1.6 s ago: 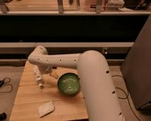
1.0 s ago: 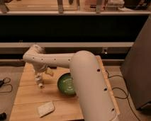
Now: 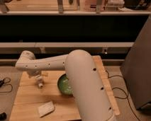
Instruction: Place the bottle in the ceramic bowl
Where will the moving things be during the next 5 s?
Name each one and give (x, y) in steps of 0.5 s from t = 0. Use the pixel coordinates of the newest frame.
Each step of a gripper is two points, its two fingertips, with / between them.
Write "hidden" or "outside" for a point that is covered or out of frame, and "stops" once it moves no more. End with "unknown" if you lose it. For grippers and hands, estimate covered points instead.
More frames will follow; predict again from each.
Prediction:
robot's right gripper: (47, 76)/(32, 78) (48, 75)/(33, 76) (47, 74)/(32, 76) (44, 75)/(29, 78) (45, 75)/(30, 78) (45, 75)/(30, 79) (42, 77)/(34, 78) (39, 77)/(38, 77) stops

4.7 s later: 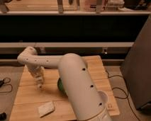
robot's right gripper: (39, 76)/(39, 77) (41, 76)/(37, 77) (45, 75)/(32, 78) (46, 75)/(32, 78) (47, 73)/(42, 74) (51, 75)/(40, 76) (55, 74)/(40, 75) (52, 74)/(37, 75) (51, 74)/(36, 76) (50, 74)/(35, 76) (50, 74)/(35, 77)

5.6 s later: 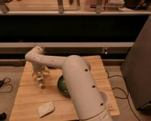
clear plastic bottle with white cap: (40, 77) (40, 77) (41, 77) (41, 75) (40, 74) (42, 73) (47, 72) (53, 73) (59, 75) (62, 76) (65, 77)
robot's right gripper: (49, 74)/(35, 77) (44, 75)/(38, 77) (42, 75)/(41, 75) (42, 74)/(41, 74) (41, 73)/(40, 73) (43, 72)/(42, 72) (48, 71)/(47, 71) (55, 72)/(55, 72) (61, 74)/(60, 74) (66, 75)/(65, 75) (70, 76)/(64, 75)

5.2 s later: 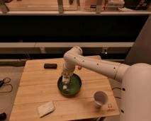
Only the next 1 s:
robot's right gripper: (71, 76)/(62, 75) (75, 76)/(61, 75) (76, 76)/(62, 75)

